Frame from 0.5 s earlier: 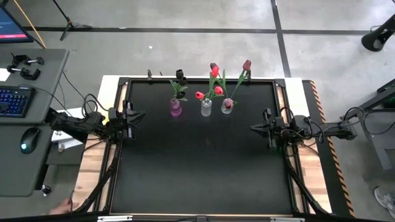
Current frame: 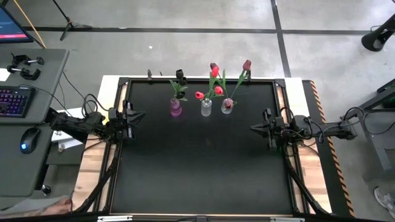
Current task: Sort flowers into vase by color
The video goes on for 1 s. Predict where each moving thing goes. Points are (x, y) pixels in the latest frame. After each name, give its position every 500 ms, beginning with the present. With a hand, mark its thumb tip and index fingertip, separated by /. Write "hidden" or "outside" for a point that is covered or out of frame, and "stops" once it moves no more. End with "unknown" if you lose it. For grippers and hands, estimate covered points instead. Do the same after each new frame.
hand on the right: (68, 198)/(75, 204) (52, 206)/(57, 210) (45, 207)/(49, 211)

